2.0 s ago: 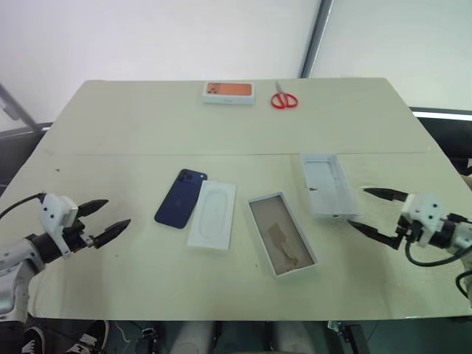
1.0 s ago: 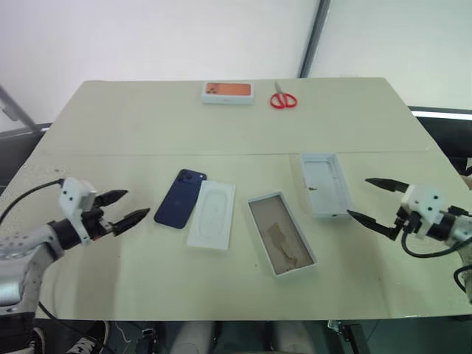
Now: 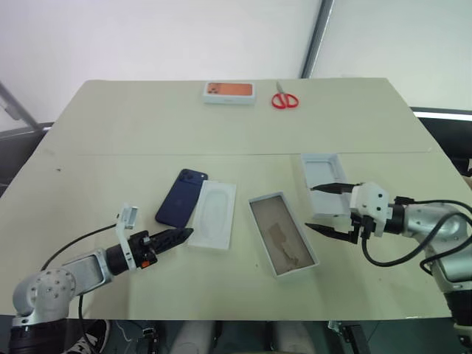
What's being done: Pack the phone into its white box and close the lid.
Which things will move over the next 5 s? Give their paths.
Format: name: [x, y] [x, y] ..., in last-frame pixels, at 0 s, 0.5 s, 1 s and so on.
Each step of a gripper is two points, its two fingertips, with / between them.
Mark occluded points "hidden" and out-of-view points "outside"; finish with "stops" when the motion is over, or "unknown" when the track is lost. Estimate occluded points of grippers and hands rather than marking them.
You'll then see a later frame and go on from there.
white paper insert tray: [212, 215] [216, 217] [218, 218] [221, 220] [219, 220] [222, 220] [224, 220] [226, 220] [226, 220] [231, 216] [235, 214]
left gripper: [187, 231]/[194, 229] [199, 235]/[205, 232] [199, 240]/[203, 239] [201, 240]/[205, 238] [192, 243]/[196, 241] [211, 238]/[218, 236] [216, 245]/[220, 243] [214, 236]/[219, 232] [209, 219]/[218, 212] [214, 221]/[220, 217] [218, 223]/[221, 221]
right gripper: [311, 188]/[305, 223] [306, 184]/[299, 221] [305, 182]/[297, 218] [304, 181]/[296, 217] [303, 181]/[295, 217] [299, 179]/[291, 215] [299, 179]/[291, 214] [298, 177]/[289, 213] stops

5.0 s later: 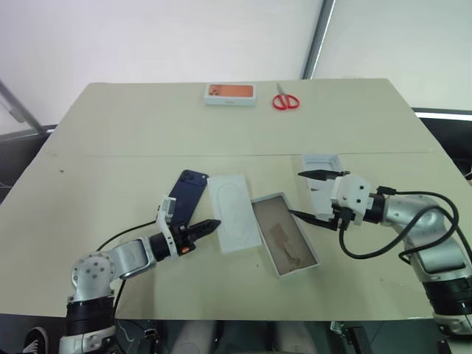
white paper insert tray: [235, 214] [215, 205] [213, 194] [212, 182] [219, 190] [234, 195] [249, 198] [253, 202] stops
white box base with brown interior: [282, 235] [282, 235] [274, 225] [262, 209] [252, 205] stops
left gripper: [218, 223]/[221, 221] [199, 214]/[201, 213] [195, 205]/[198, 203] [194, 195]/[197, 192] [202, 200]/[205, 198] [215, 204]/[218, 203] [232, 204]/[235, 203] [237, 207]/[240, 206] [238, 205]/[242, 204] [239, 204]/[245, 202] [227, 198]/[234, 197]
right gripper: [297, 174]/[288, 210] [292, 229]/[295, 273] [277, 247]/[282, 278] [260, 242]/[258, 247] [247, 233]/[246, 241] [280, 214]/[279, 238] [288, 210]/[285, 233] [288, 208]/[285, 231] [287, 207]/[283, 230] [285, 206]/[282, 229] [274, 203]/[271, 222]

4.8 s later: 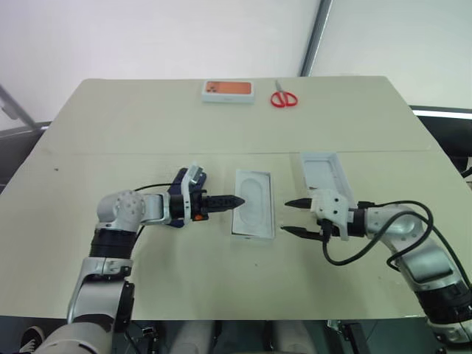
left gripper: [239, 203]/[245, 201] [209, 191]/[218, 193] [186, 181]/[197, 187] [190, 183]/[202, 190] [192, 183]/[205, 190] [180, 189]/[191, 192] [168, 196]/[176, 195] [170, 201]/[177, 199] [180, 204]/[187, 201] [189, 206]/[197, 204] [189, 210]/[196, 208]
right gripper: [284, 204]/[280, 227] [259, 203]/[258, 214] [240, 205]/[240, 207] [243, 225]/[243, 227] [248, 223]/[248, 226] [227, 214]/[227, 216] [206, 204]/[206, 207] [198, 200]/[198, 203] stops

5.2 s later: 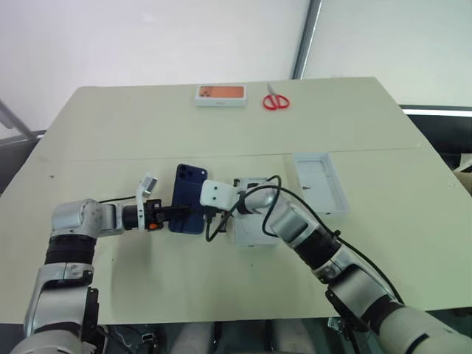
white paper insert tray: [254, 209] [254, 209] [255, 209] [255, 209] [254, 210] [247, 209] [230, 203] [224, 199] stops
white box base with brown interior: [255, 211] [255, 211] [255, 211] [255, 211] [254, 211] [247, 210] [230, 204] [224, 200] stops
dark blue phone: [188, 199] [187, 198] [182, 183] [186, 181] [195, 187] [197, 187] [200, 187] [207, 190] [219, 194] [220, 195] [223, 198]
left gripper: [186, 212]/[192, 210] [185, 211]/[192, 208] [186, 195]/[191, 191] [191, 194]/[197, 190] [199, 201]/[205, 197] [200, 201]/[206, 198] [203, 201]/[209, 197] [210, 200]/[216, 197] [221, 200]/[228, 196] [222, 202]/[229, 199] [215, 205]/[222, 202]
right gripper: [201, 203]/[201, 206] [203, 202]/[203, 206] [219, 195]/[216, 213] [249, 227]/[250, 248] [251, 233]/[252, 250] [246, 231]/[245, 244] [232, 213]/[229, 238] [239, 198]/[235, 227] [254, 196]/[249, 223] stops

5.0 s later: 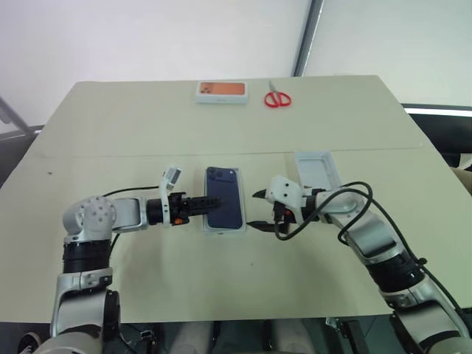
white paper insert tray: [224, 199] [224, 200] [224, 200] [236, 198] [263, 203] [285, 206] [279, 205] [276, 204] stops
white box base with brown interior: [224, 201] [224, 201] [224, 201] [236, 199] [263, 204] [285, 208] [279, 207] [276, 206] stops
dark blue phone: [223, 198] [223, 200] [223, 200] [236, 198] [263, 203] [284, 206] [279, 205] [276, 204] stops
white box lid with blue phone picture: [323, 184] [323, 184] [323, 184] [330, 187] [334, 188] [337, 189] [336, 184] [332, 182] [330, 181] [325, 176] [314, 164]
left gripper: [215, 205]/[222, 202] [202, 198]/[207, 196] [190, 205]/[192, 204] [215, 204]/[217, 201] [240, 208]/[242, 206] [260, 212]/[262, 211] [231, 192]/[235, 191] [214, 180]/[223, 198] [215, 183]/[224, 208] [218, 188]/[228, 214] [216, 186]/[227, 213]
right gripper: [251, 196]/[246, 223] [249, 194]/[244, 221] [249, 201]/[249, 204] [256, 204]/[256, 206] [283, 208]/[283, 210] [303, 212]/[303, 214] [318, 182]/[313, 192] [321, 177]/[312, 195] [314, 182]/[306, 209] [309, 181]/[303, 207] [305, 168]/[300, 195]

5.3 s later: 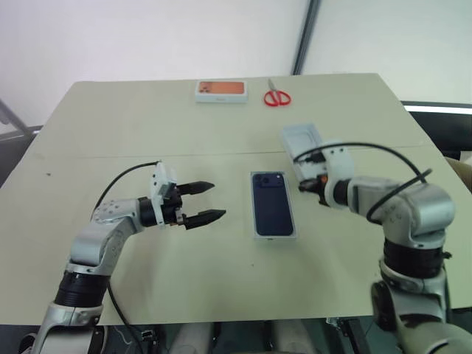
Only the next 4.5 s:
white box lid with blue phone picture: [308, 156] [251, 141] [228, 172] [230, 194] [248, 200] [263, 204] [267, 207] [273, 206] [280, 206] [280, 206]
left gripper: [215, 185]/[226, 212] [198, 170]/[213, 193] [192, 164]/[208, 186] [213, 191]/[218, 196] [241, 198]/[244, 200] [254, 202]/[257, 204] [239, 206]/[242, 207] [242, 201]/[244, 203] [254, 195]/[256, 195] [254, 192]/[256, 192]
right gripper: [302, 161]/[299, 187] [250, 168]/[245, 167] [229, 195]/[224, 193] [228, 211]/[224, 210] [271, 197]/[265, 198] [301, 195]/[295, 197] [293, 199]/[292, 201] [294, 196]/[293, 198] [301, 195]/[300, 198] [299, 189]/[298, 191]

